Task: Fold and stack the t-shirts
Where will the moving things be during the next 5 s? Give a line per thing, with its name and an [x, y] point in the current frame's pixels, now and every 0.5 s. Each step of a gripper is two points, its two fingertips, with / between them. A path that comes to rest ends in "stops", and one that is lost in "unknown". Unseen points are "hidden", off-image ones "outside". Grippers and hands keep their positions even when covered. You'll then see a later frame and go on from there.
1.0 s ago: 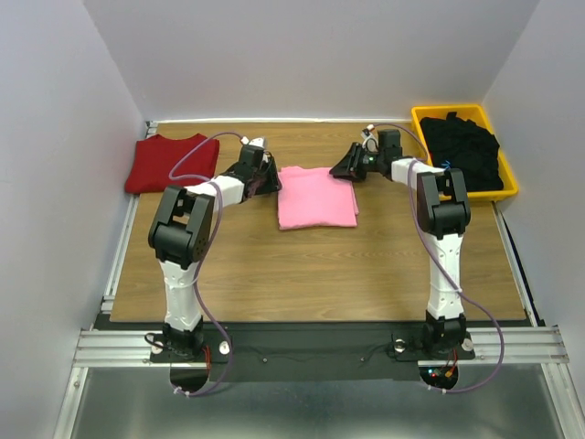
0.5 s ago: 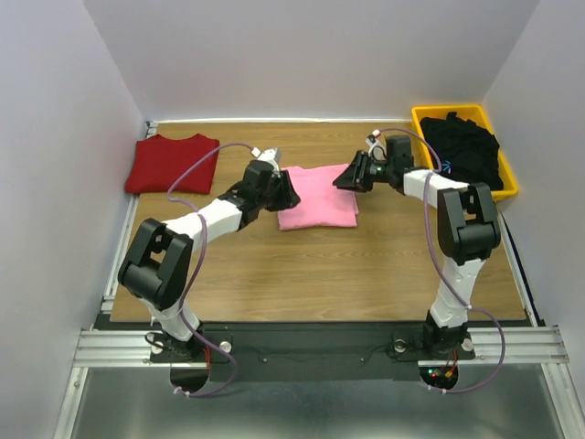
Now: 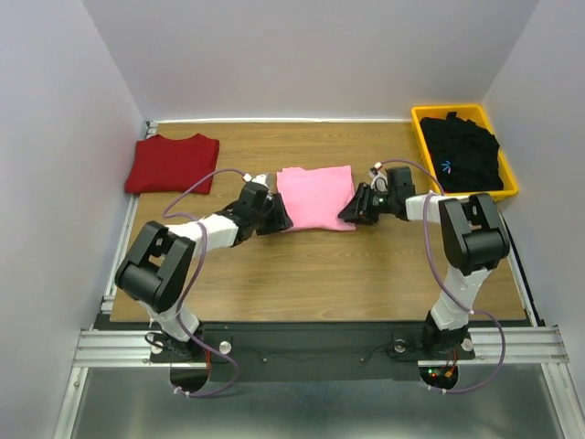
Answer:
folded pink t-shirt: [316, 198] [316, 198] [316, 198] [317, 198] [319, 197] [321, 194] [322, 194] [320, 195] [280, 178] [228, 158] [210, 158]
robot's left gripper: [277, 226]/[291, 223] [216, 209]/[240, 200] [202, 215]/[226, 205] [202, 216]/[226, 206] [218, 217]/[241, 207] [256, 204]/[275, 190] [277, 207]/[293, 192] [292, 202]/[299, 196] [273, 188]/[273, 188] [209, 148]/[209, 148] [189, 139]/[190, 140]
robot's right gripper: [338, 216]/[344, 219] [293, 206]/[306, 199] [274, 221]/[285, 211] [278, 231]/[287, 221] [285, 225]/[285, 225] [294, 213]/[294, 213] [293, 216]/[293, 216] [288, 214]/[288, 214] [284, 218]/[304, 206] [310, 229]/[336, 214] [311, 234]/[337, 218]

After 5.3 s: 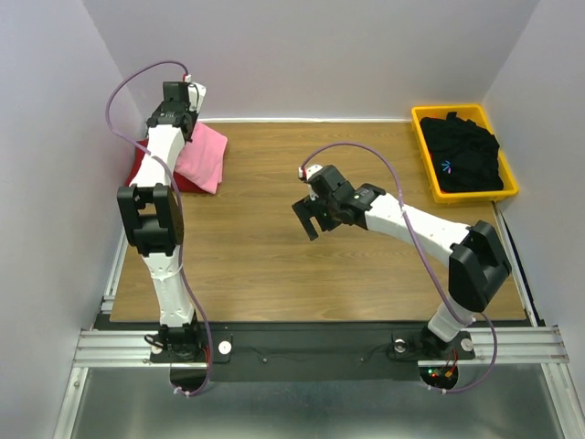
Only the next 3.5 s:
folded pink t-shirt: [199, 157] [187, 160] [182, 160] [173, 160] stops
robot's left gripper: [177, 135]/[177, 135] [159, 147]/[160, 147] [156, 153]/[157, 154] [134, 144]/[154, 150] [142, 125]/[167, 120] [127, 180]/[159, 168] [105, 248]/[137, 232] [111, 259]/[140, 242]
robot's right gripper: [309, 231]/[334, 215] [312, 234]/[337, 217] [316, 236]/[341, 219] [318, 236]/[343, 221] [350, 205]/[383, 203] [429, 192]/[466, 205] [472, 218]/[509, 230] [474, 220]/[512, 230]

